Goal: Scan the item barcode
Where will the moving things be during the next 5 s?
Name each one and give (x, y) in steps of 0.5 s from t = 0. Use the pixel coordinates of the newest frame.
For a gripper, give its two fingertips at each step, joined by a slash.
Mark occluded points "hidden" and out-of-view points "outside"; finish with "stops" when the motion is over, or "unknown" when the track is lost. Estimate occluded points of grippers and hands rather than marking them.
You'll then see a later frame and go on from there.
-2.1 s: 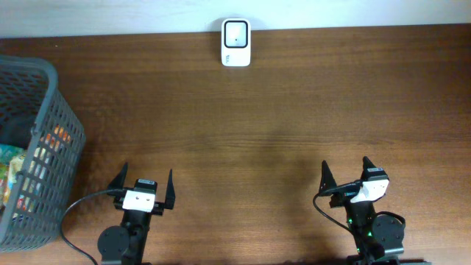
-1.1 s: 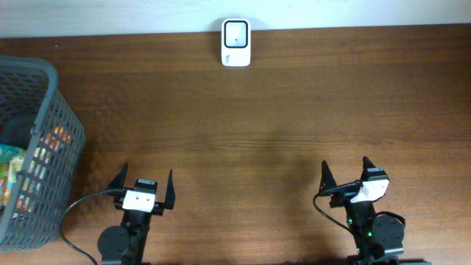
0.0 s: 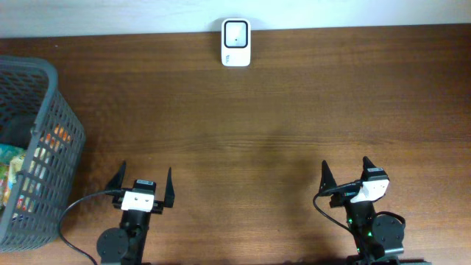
pale yellow snack bag: (18, 179) hidden hidden (18, 179) (18, 179) (18, 169) (24, 91) (201, 133) (271, 130) (270, 134) (260, 137)
left gripper: (124, 160)/(170, 167) (132, 86)/(146, 115) outside outside (7, 151)/(21, 161) (8, 148)/(21, 143) (17, 73)/(25, 82) (224, 105)/(221, 114) (283, 114)/(280, 119) (262, 108)/(260, 113) (135, 68)/(140, 91)

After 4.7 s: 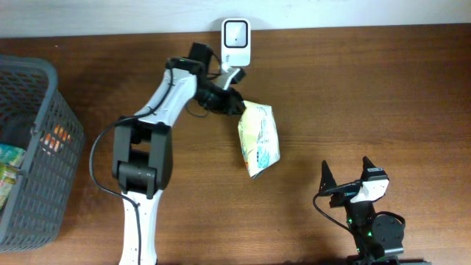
orange tissue pack: (56, 138) (56, 138) (55, 138) (45, 129) (50, 100) (218, 130) (221, 146) stops
left gripper: (245, 105)/(243, 111) (80, 50)/(88, 81) (57, 94)/(62, 117) (31, 120)/(33, 138) (42, 92)/(45, 115) (212, 105)/(211, 128) (94, 46)/(103, 78) (54, 102)/(64, 124) (15, 157)/(26, 169) (5, 171)/(17, 181) (5, 165)/(18, 174)

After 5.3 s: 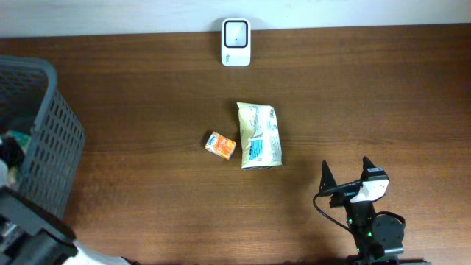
green and yellow snack packet: (13, 166) (168, 99) (197, 142) stops
teal tissue pack: (18, 141) (15, 142) (15, 142) hidden hidden hidden hidden (234, 142) stops
left gripper: (7, 153)/(21, 158) (171, 91)/(167, 116) (197, 82)/(196, 106) (136, 97)/(134, 120) (75, 113)/(73, 134) (47, 125)/(46, 146) (156, 125)/(157, 150) (223, 106)/(225, 134) (161, 53)/(159, 83) (159, 58)/(155, 88) (159, 57)/(155, 88)
right gripper: (324, 160)/(365, 156) (324, 160)/(365, 156) (324, 160)/(365, 156) (324, 160)/(365, 156) (324, 160)/(365, 156) (324, 160)/(365, 156) (324, 160)/(365, 156) (323, 160)/(364, 156) (301, 148)/(330, 137) (263, 134)/(281, 124) (251, 143)/(281, 144)

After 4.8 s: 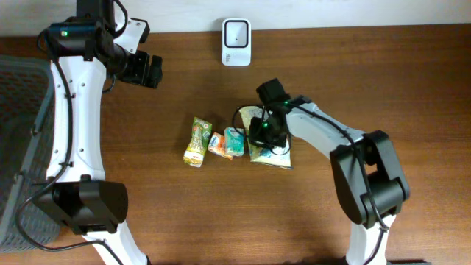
pale yellow snack bag: (266, 137) (262, 142) (261, 145) (275, 141) (278, 149) (284, 146) (284, 137) (278, 127) (286, 108) (287, 64) (267, 18)
teal tissue pack: (234, 141) (233, 145) (230, 147) (236, 163) (231, 171) (230, 172) stops
right gripper: (252, 144)/(281, 146) (250, 141)/(281, 142) (237, 161)/(269, 154) (279, 133)/(299, 131) (295, 143)/(310, 142) (283, 133)/(310, 133) (281, 123)/(305, 122) (287, 117)/(299, 115) (305, 104)/(308, 101) (301, 72)/(303, 68) (264, 26)/(270, 23)

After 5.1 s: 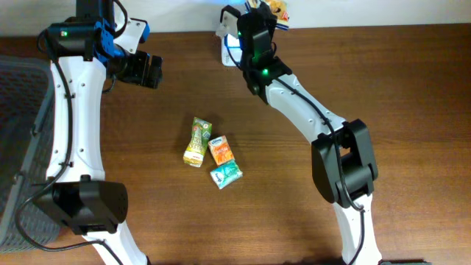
pale yellow snack bag: (268, 13) (248, 16) (278, 44) (339, 105) (369, 127) (372, 130) stops
orange tissue pack: (221, 150) (221, 150) (221, 150) (221, 150) (221, 150) (221, 150) (221, 150) (252, 92) (278, 68) (257, 22) hidden
right gripper: (263, 15)/(271, 13) (245, 16)/(252, 16) (282, 44)/(289, 43) (357, 105)/(361, 101) (406, 123)/(399, 107) (250, 136)/(257, 133) (223, 146)/(231, 146) (256, 96)/(258, 93) (281, 73)/(283, 69) (256, 32)/(260, 26) (241, 22)/(251, 21)

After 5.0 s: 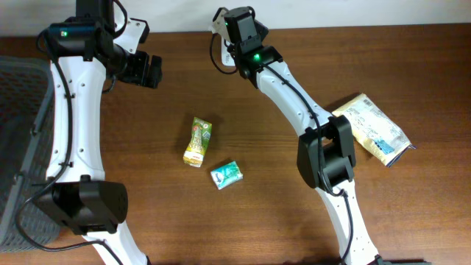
orange tissue pack: hidden hidden hidden (334, 143) (341, 132) (343, 130) hidden (343, 130) stops
teal tissue pack: (227, 174) (227, 174) (227, 174) (227, 174) (227, 174) hidden (252, 150) (250, 146) (257, 95) (258, 50) (262, 24)
right gripper: (241, 22)/(252, 21) (237, 26)/(247, 25) (273, 77)/(284, 74) (297, 145)/(311, 143) (226, 152)/(242, 150) (224, 174)/(243, 172) (250, 146)/(261, 146) (252, 145)/(258, 138) (259, 102)/(262, 96) (261, 59)/(263, 54) (261, 39)/(264, 31)

